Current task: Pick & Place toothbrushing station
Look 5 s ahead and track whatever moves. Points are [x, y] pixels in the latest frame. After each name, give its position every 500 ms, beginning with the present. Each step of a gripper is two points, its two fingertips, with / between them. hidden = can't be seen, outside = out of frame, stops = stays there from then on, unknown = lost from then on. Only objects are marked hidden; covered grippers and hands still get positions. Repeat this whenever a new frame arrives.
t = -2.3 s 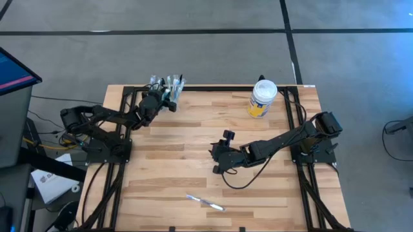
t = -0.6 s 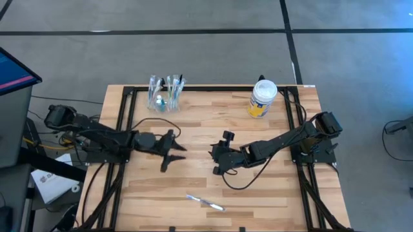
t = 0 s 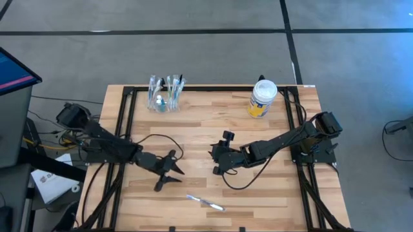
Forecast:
wrapped toothbrush: [206, 202] [206, 202] [206, 202] [207, 203] [208, 203] [208, 204] [207, 204] [207, 197] [204, 184] [200, 174] [199, 165]
robot's left gripper: [184, 174]/[181, 181] [185, 186]/[183, 192] [187, 191]/[184, 197] [185, 192]/[183, 199] [186, 192]/[184, 198] [189, 194]/[187, 200] [188, 196]/[188, 196] [189, 190]/[189, 190] [187, 178]/[187, 178] [187, 169]/[187, 169] [189, 160]/[189, 160]
robot's right gripper: [209, 151]/[210, 146] [209, 151]/[210, 146] [209, 151]/[210, 146] [209, 151]/[210, 146] [209, 151]/[210, 146] [209, 151]/[210, 146] [209, 151]/[210, 146] [209, 151]/[210, 146] [204, 162]/[205, 156] [202, 168]/[202, 162] [201, 168]/[201, 162]

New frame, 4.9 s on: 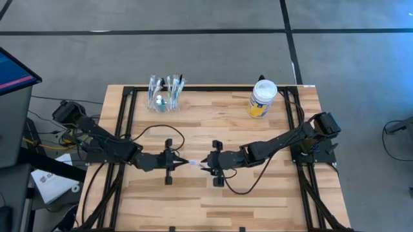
wrapped toothbrush: [199, 165] [199, 164] [199, 164] [199, 165] [198, 166] [195, 166] [191, 163] [190, 160] [189, 157] [189, 155] [186, 149]
robot's left gripper: [189, 162]/[189, 162] [190, 160]/[190, 160] [190, 159]/[190, 159] [190, 159]/[190, 159] [189, 155]/[189, 160] [188, 155]/[188, 161] [189, 155]/[189, 162] [193, 153]/[193, 160] [194, 152]/[194, 155] [194, 153]/[194, 153] [189, 147]/[189, 148]
robot's right gripper: [201, 168]/[201, 162] [199, 162]/[199, 157] [194, 164]/[194, 159] [194, 164]/[194, 164] [193, 167]/[193, 166] [191, 165]/[191, 165] [188, 160]/[188, 159] [187, 158]/[187, 157] [187, 156]/[187, 155] [186, 156]/[186, 153] [188, 151]/[189, 146]

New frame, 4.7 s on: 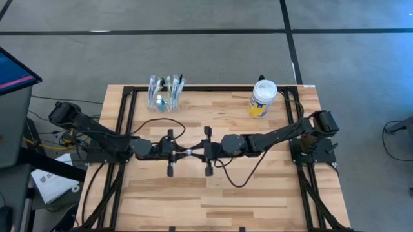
wrapped toothbrush: [189, 153] [184, 146] [171, 130] [162, 116] [160, 106] [157, 99] [154, 95] [152, 92] [151, 90] stops
robot's left gripper: [193, 150]/[193, 151] [186, 144]/[186, 145] [173, 126]/[173, 126] [163, 114]/[164, 114] [161, 106]/[161, 107] [156, 100]/[156, 100] [152, 95]/[152, 95] [150, 92]/[150, 93] [144, 88]/[145, 88] [149, 88]/[149, 88] [148, 88]/[149, 89]
robot's right gripper: [187, 155]/[187, 151] [189, 148]/[190, 142] [193, 147]/[194, 142] [198, 148]/[198, 145] [213, 144]/[213, 141] [216, 143]/[217, 140] [216, 143]/[217, 140] [216, 143]/[216, 140] [216, 143]/[216, 140] [215, 143]/[216, 140] [213, 139]/[214, 136]

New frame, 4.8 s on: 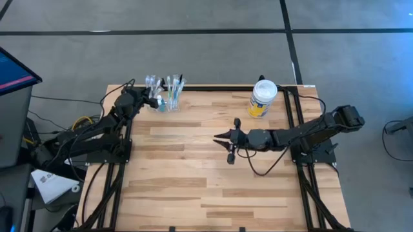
robot's left gripper: [148, 87]/[149, 88] [147, 93]/[147, 93] [149, 96]/[149, 96] [148, 96]/[149, 96] [147, 96]/[150, 97] [145, 95]/[152, 97] [146, 96]/[153, 97] [151, 94]/[156, 97] [155, 97]/[160, 100] [170, 119]/[172, 124] [171, 127]/[172, 132]

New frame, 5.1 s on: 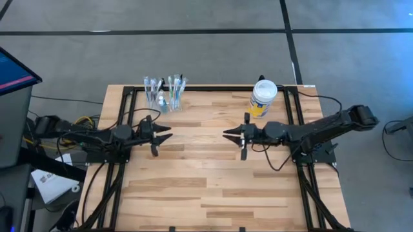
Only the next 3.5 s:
robot's left gripper: [171, 128]/[172, 133] [172, 133]/[173, 138] [168, 132]/[168, 138] [162, 129]/[163, 135] [157, 127]/[159, 133] [157, 126]/[158, 131] [159, 127]/[160, 133] [160, 127]/[162, 133]
robot's right gripper: [222, 135]/[222, 132] [232, 133]/[232, 132] [241, 132]/[242, 131] [250, 128]/[250, 128] [258, 127]/[258, 126] [263, 127]/[263, 127] stops

